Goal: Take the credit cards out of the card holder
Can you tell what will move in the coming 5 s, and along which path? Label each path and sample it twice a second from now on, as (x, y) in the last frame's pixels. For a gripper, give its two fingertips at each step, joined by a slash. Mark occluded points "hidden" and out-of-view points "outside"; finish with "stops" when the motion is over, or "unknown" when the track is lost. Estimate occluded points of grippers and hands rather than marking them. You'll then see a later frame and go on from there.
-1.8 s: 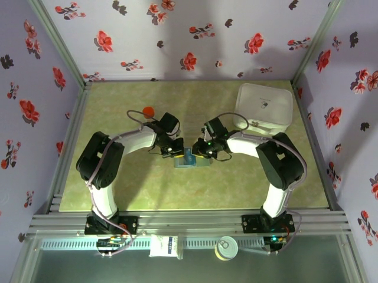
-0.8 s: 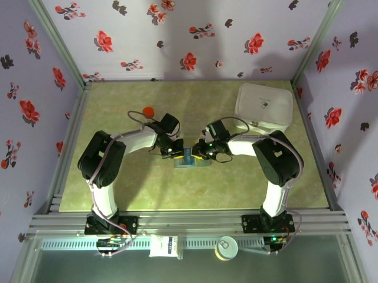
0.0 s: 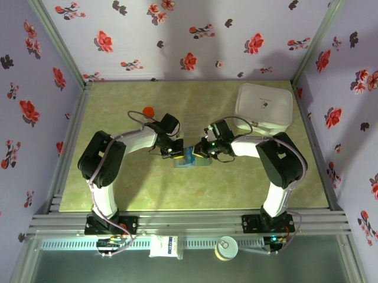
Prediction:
blue credit card: (191, 156) (195, 156) (195, 155) (195, 155) (194, 154) (197, 144) (198, 132) (197, 131) (195, 130) (194, 133) (193, 137)
robot's left gripper: (182, 156)/(182, 156) (182, 156)/(182, 156) (183, 156)/(183, 156) (183, 156)/(183, 156) (181, 156)/(181, 156) (177, 154)/(177, 154) (172, 151)/(172, 151) (168, 149)/(168, 149) stops
robot's right gripper: (194, 153)/(194, 153) (200, 152)/(201, 153) (199, 151)/(199, 151) (197, 154)/(199, 154) (198, 152)/(198, 153) (199, 143)/(199, 143) (199, 131)/(199, 131) (196, 120)/(196, 119) (195, 126)/(195, 126) (194, 133)/(194, 133) (192, 137)/(192, 133)

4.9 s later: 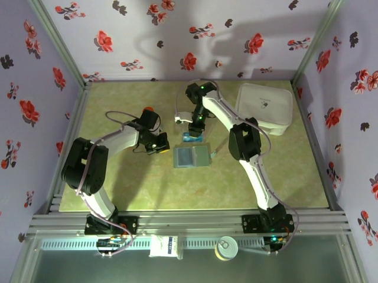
robot's left gripper: (168, 149)/(168, 149) (168, 149)/(168, 149) (173, 150)/(173, 150) (176, 153)/(176, 153) (176, 156)/(176, 156) (175, 157)/(175, 157) (175, 158)/(175, 158) (174, 158)/(174, 158) (174, 158)/(174, 158) (174, 157)/(174, 157) (175, 153)/(176, 153)
robot's right gripper: (192, 137)/(192, 134) (193, 124)/(193, 123) (190, 131)/(192, 130) (189, 141)/(191, 141) (185, 148)/(188, 149) (183, 152)/(188, 153) (184, 154)/(189, 155) (185, 156)/(189, 157) (187, 156)/(190, 157) (189, 156)/(192, 157) (191, 156)/(194, 157)

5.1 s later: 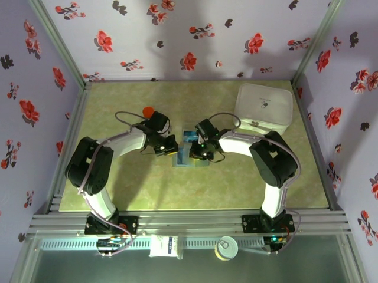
robot's left gripper: (176, 151)/(177, 151) (182, 152)/(186, 150) (183, 155)/(187, 153) (185, 152)/(189, 150) (194, 149)/(198, 148) (197, 152)/(203, 150) (193, 152)/(198, 150) (180, 155)/(184, 153) (178, 155)/(179, 154) (176, 157)/(177, 156) (175, 156)/(175, 156)
robot's right gripper: (192, 156)/(194, 157) (192, 156)/(195, 157) (192, 156)/(195, 157) (193, 151)/(196, 152) (202, 148)/(205, 149) (207, 150)/(211, 151) (204, 151)/(208, 153) (189, 150)/(193, 151) (187, 152)/(191, 153) stops

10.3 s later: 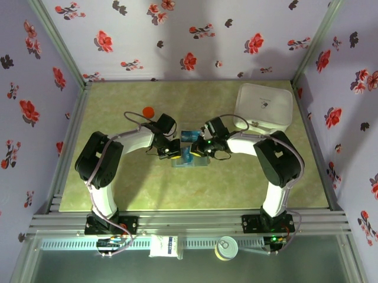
blue credit card: (188, 156) (194, 153) (200, 141) (196, 136) (192, 131) (191, 130) (191, 133) stops
robot's left gripper: (179, 156)/(179, 156) (179, 156)/(179, 156) (179, 153)/(179, 153) (169, 155)/(169, 155) (166, 158)/(166, 158) (165, 158)/(165, 158) (166, 158)/(166, 158) (170, 152)/(170, 152) (175, 154)/(175, 154) stops
robot's right gripper: (191, 151)/(192, 152) (198, 149)/(198, 149) (201, 138)/(201, 138) (195, 129)/(195, 129) (190, 126)/(190, 126) (189, 130)/(189, 130) (190, 131)/(190, 129) (191, 130)/(192, 128) (192, 134)/(194, 134) (184, 146)/(187, 147) (181, 152)/(185, 153)

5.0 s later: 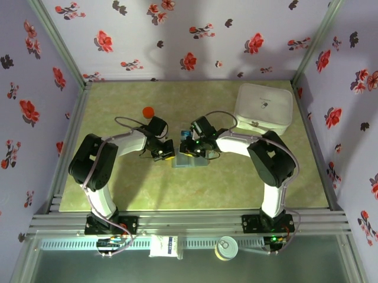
robot's left gripper: (174, 157)/(174, 157) (173, 157)/(173, 157) (173, 157)/(173, 157) (173, 157)/(173, 157) (173, 156)/(173, 156) (176, 153)/(178, 152) (179, 155)/(182, 153) (181, 155)/(183, 153) (182, 153)/(184, 152) (189, 149)/(191, 148) (195, 151)/(198, 150)
robot's right gripper: (181, 152)/(185, 153) (180, 154)/(184, 155) (182, 154)/(187, 155) (185, 154)/(189, 156) (187, 154)/(191, 156) (187, 153)/(190, 155) (187, 152)/(190, 154) (187, 152)/(189, 154) (187, 150)/(190, 152) (197, 145)/(200, 147) (204, 147)/(207, 149)

